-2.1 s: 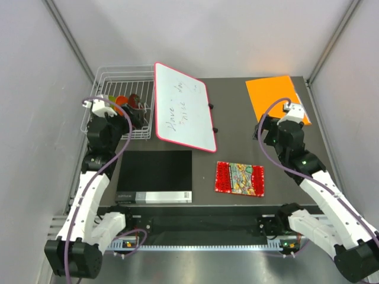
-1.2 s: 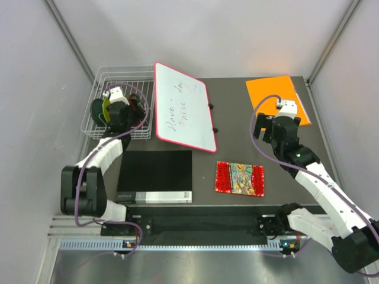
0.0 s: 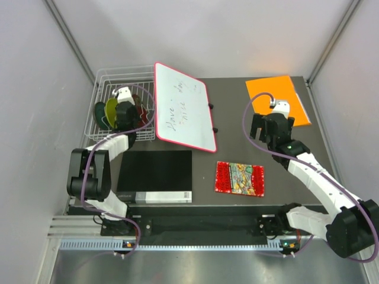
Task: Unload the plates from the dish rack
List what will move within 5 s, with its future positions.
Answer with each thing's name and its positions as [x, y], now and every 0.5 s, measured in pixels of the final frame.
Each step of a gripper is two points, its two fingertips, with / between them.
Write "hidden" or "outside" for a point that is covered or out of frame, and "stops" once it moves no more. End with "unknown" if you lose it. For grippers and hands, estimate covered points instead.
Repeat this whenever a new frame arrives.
red floral plate: [139, 110] [132, 106] [128, 88] [194, 120] [212, 123] [218, 129] [217, 130] [235, 131] [270, 135] [277, 150] [267, 136]
robot's left gripper: [131, 110]/[133, 110] [120, 102]/[123, 101] [118, 90]/[121, 89] [186, 116]/[188, 116] [202, 122]/[204, 122] [210, 128]/[212, 128] [209, 126]/[211, 126] [205, 126]/[216, 128] [182, 113]/[200, 115] [144, 110]/[163, 107] [142, 114]/[160, 109]
robot's right gripper: [256, 128]/[278, 131] [254, 130]/[276, 132] [247, 131]/[268, 132] [237, 132]/[254, 133] [230, 133]/[244, 134] [224, 133]/[234, 132] [230, 131]/[230, 131] [243, 134]/[244, 134] [283, 142]/[283, 142] [288, 156]/[288, 156] [280, 144]/[280, 144]

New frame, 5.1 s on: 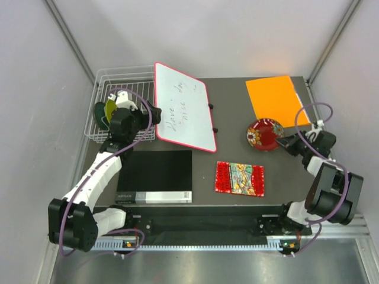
red floral plate: [265, 134] [249, 131] [241, 134] stops
orange plate: [126, 114] [126, 114] [126, 114] [126, 114] [126, 114] [126, 114] [126, 112] [127, 111] [136, 83] [170, 103] [211, 124]
robot's left gripper: [142, 115]/[159, 109] [139, 115]/[157, 109] [137, 116]/[155, 110] [135, 116]/[152, 110] [114, 111]/[133, 103] [115, 116]/[130, 110] [120, 113]/[120, 113] [117, 106]/[118, 106] [110, 97]/[111, 97] [173, 102]/[174, 102] [200, 123]/[200, 123]
robot's right gripper: [277, 139]/[277, 140] [259, 134]/[259, 135] [252, 135]/[252, 135] [252, 135]/[260, 139] [263, 126]/[273, 130] [262, 136]/[271, 139] [261, 141]/[268, 144] [260, 141]/[269, 144] [260, 137]/[271, 141] [246, 134]/[258, 136] [234, 132]/[243, 133]

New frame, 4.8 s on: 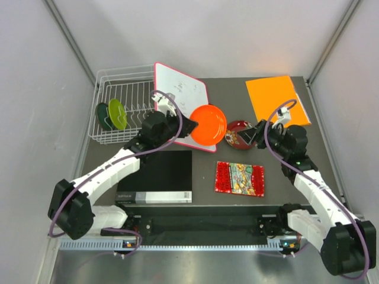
orange plate: [208, 125] [216, 126] [228, 127] [247, 126] [248, 130] [244, 132] stops
robot's left gripper: [196, 123]/[196, 123] [205, 125]/[206, 125] [208, 124]/[208, 124] [190, 121]/[208, 123] [150, 107]/[173, 104] [128, 112]/[148, 105] [125, 116]/[144, 108] [116, 117]/[134, 108] [108, 119]/[125, 109] [110, 119]/[121, 114] [113, 118]/[114, 117]
robot's right gripper: [238, 132]/[248, 133] [226, 132]/[234, 132] [227, 131]/[227, 131] [251, 132]/[251, 132] [259, 137]/[259, 137] [253, 136]/[253, 136] [250, 133]/[257, 137] [260, 128]/[272, 131] [259, 134]/[270, 138] [257, 138]/[267, 141] [256, 138]/[267, 142]

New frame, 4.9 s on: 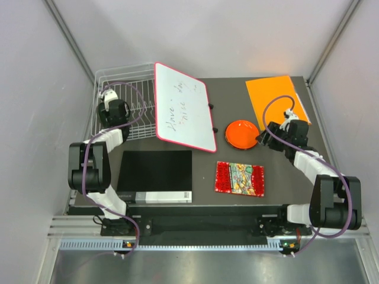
lime green plate: hidden hidden [153, 92] [186, 106] [209, 132] [215, 131] [242, 127] [249, 131] [247, 132] [244, 134] [243, 134]
robot's left gripper: [113, 117]/[114, 117] [109, 113]/[110, 113] [115, 97]/[117, 96] [178, 111]/[179, 111] [200, 135]/[200, 135] [205, 134]/[206, 134] [192, 127]/[206, 129] [149, 107]/[172, 106] [126, 112]/[145, 106] [112, 117]/[129, 108] [99, 123]/[115, 111]
robot's right gripper: [257, 138]/[267, 142] [256, 140]/[266, 143] [254, 135]/[265, 138] [229, 134]/[239, 135] [226, 132]/[237, 131] [223, 132]/[224, 132] [249, 129]/[249, 129] [260, 135]/[261, 136] [254, 132]/[256, 133] [252, 130]/[262, 133] [254, 135]/[265, 138]

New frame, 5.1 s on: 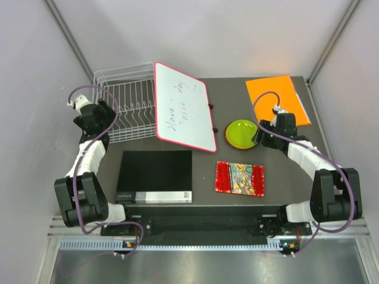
dark teal plate: hidden [105, 117] [105, 117] [107, 117] hidden [135, 88] [198, 124] [215, 132] [231, 132] [245, 129] [247, 129]
robot's left gripper: [96, 124]/[111, 112] [96, 124]/[110, 113] [98, 120]/[103, 117] [104, 117]/[106, 117] [92, 109]/[94, 108] [121, 85]/[124, 84] [188, 122]/[190, 122] [210, 132]/[211, 132] [208, 129]/[217, 129] [169, 105]/[189, 106] [123, 110]/[144, 103]
robot's right gripper: [253, 139]/[264, 142] [251, 137]/[261, 140] [249, 141]/[259, 144] [249, 142]/[259, 144] [251, 141]/[261, 143] [247, 136]/[258, 139] [235, 131]/[246, 132] [228, 132]/[234, 133] [233, 132]/[234, 132] [262, 129]/[262, 130] [258, 128]/[258, 129]

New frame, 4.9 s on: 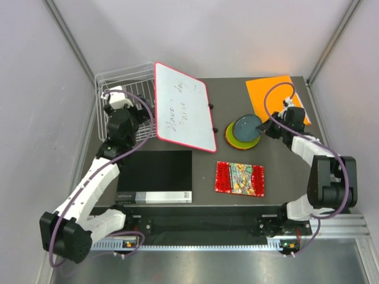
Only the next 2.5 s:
robot's left gripper: [127, 108]/[148, 101] [123, 116]/[142, 109] [125, 119]/[144, 112] [126, 122]/[145, 115] [128, 131]/[146, 125] [119, 137]/[139, 131]
robot's right gripper: [258, 128]/[259, 128] [254, 130]/[255, 131] [253, 133]/[258, 135] [252, 133]/[263, 135] [262, 136]/[275, 140] [265, 137]/[279, 141]

